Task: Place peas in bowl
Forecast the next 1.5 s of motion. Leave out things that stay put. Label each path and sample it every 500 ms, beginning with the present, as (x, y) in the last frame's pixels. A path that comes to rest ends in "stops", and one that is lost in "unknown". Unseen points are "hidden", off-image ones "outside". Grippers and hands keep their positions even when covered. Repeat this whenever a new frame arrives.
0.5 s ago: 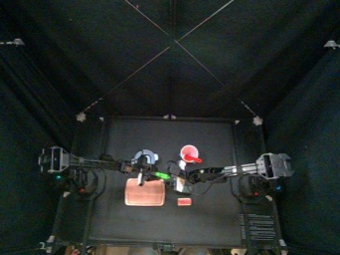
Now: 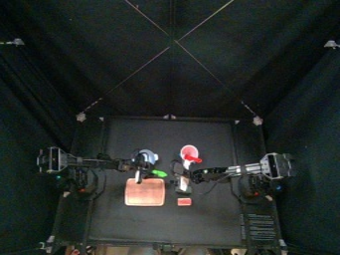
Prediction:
green pea pod: (158, 173) (148, 162) (144, 158) (145, 159)
robot's left gripper: (156, 172) (145, 161) (143, 158) (144, 157)

